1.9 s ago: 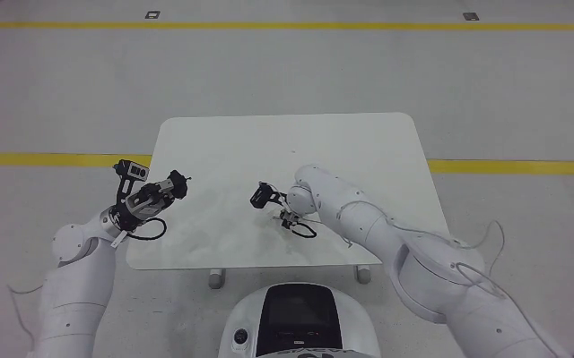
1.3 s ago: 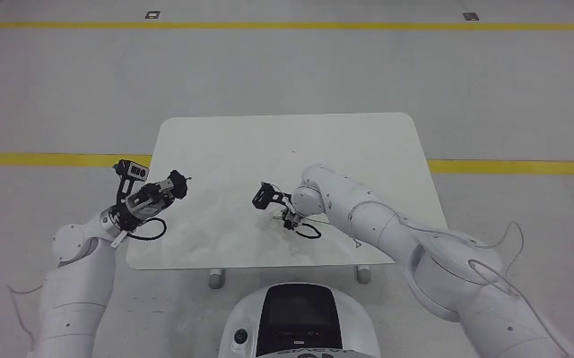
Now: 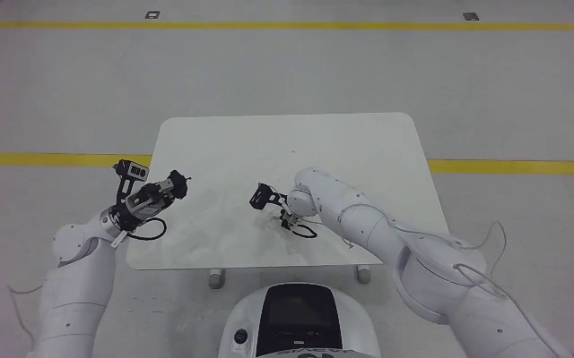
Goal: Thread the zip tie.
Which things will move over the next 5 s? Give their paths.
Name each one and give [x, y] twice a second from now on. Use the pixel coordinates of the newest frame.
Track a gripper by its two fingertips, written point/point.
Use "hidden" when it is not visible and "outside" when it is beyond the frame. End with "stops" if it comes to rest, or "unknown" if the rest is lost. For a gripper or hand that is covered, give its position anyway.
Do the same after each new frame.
long black zip tie: [289, 220] [287, 221] [286, 221] [284, 222] [282, 221] [279, 219] [267, 200] [261, 192] [247, 182] [237, 175] [231, 170]
short black zip tie: [185, 180] [185, 180] [185, 180] [185, 180] [185, 180] [185, 180] [185, 180] [186, 180] [199, 187] [210, 190] [220, 191]
robot's left gripper: [184, 178]/[184, 177] [184, 178]/[184, 177] [184, 178]/[184, 177] [184, 178]/[184, 177] [184, 178]/[184, 177] [184, 178]/[184, 177] [184, 178]/[184, 177] [184, 178]/[184, 177] [201, 187]/[201, 187] [208, 187]/[208, 186] [222, 190]/[221, 190]
robot's right gripper: [283, 226]/[287, 219] [285, 225]/[286, 224] [286, 223]/[286, 223] [285, 226]/[286, 225] [282, 225]/[282, 225] [279, 222]/[279, 221] [262, 202]/[262, 202] [260, 194]/[260, 194] [243, 180]/[243, 180] [237, 181]/[237, 181] [230, 172]/[230, 171]

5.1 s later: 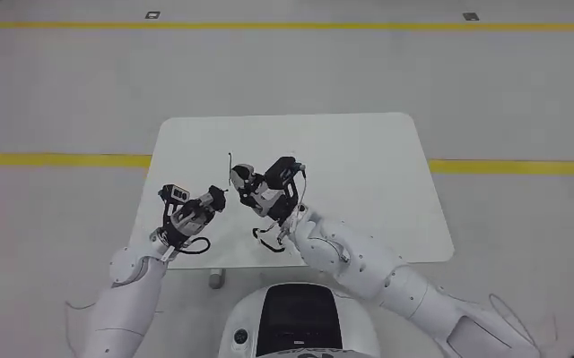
long black zip tie: [230, 169] [232, 172] [228, 174] [226, 175] [227, 176] [228, 177] [230, 177] [229, 180] [228, 183] [226, 185] [223, 183]
robot's right gripper: [230, 172]/[230, 171] [232, 174]/[232, 173] [227, 177]/[228, 177] [226, 176]/[227, 176] [227, 177]/[228, 176] [228, 176]/[228, 175] [230, 178]/[230, 178] [229, 182]/[229, 182] [229, 184]/[229, 184] [228, 186]/[228, 185] [221, 206]/[259, 173]

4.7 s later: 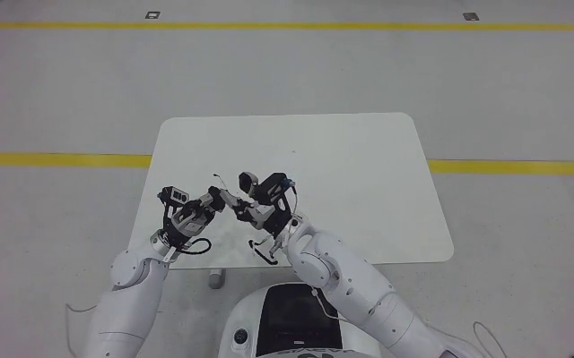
long black zip tie: [224, 185] [222, 182] [216, 179] [209, 172] [209, 171] [209, 172] [209, 172] [209, 172] [206, 175] [211, 177] [218, 179]
short black zip tie: [221, 192] [220, 189] [215, 188] [211, 184] stops
robot's left gripper: [221, 190]/[221, 190] [221, 190]/[221, 190] [214, 186]/[213, 186] [209, 182]/[209, 182] [209, 183]/[209, 182] [213, 185]/[213, 185] stops
robot's right gripper: [220, 193]/[239, 178] [221, 207]/[262, 172] [227, 209]/[268, 164] [229, 211]/[268, 167] [228, 209]/[269, 165] [221, 204]/[252, 169] [219, 197]/[233, 179] [218, 191]/[224, 184] [221, 186]/[221, 186] [230, 184]/[230, 183] [237, 183]/[238, 183]

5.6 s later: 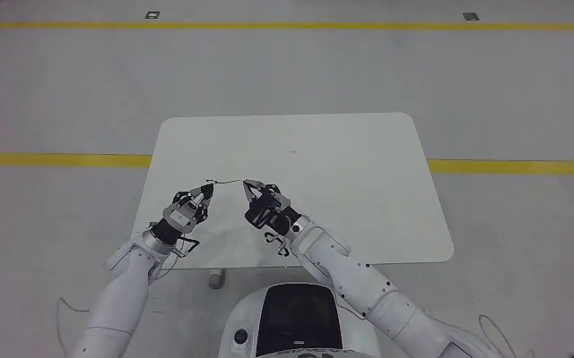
long black zip tie: [226, 182] [228, 182] [231, 182] [233, 185] [231, 191] [230, 196] [230, 198] [232, 198] [228, 199] [223, 201] [224, 204]
robot's right gripper: [244, 182]/[244, 182] [245, 182]/[246, 181] [249, 182]/[249, 182] [249, 186]/[249, 186] [240, 197]/[240, 197] [238, 205]/[238, 204] [238, 208]/[238, 207] [241, 207]/[241, 207] [248, 202]/[249, 200] [249, 215]/[282, 176] [260, 208]/[297, 170]

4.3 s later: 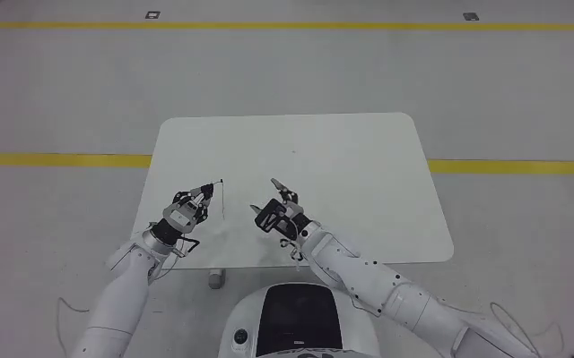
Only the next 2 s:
robot's right gripper: [251, 208]/[276, 179] [256, 211]/[292, 172] [263, 202]/[303, 167] stops

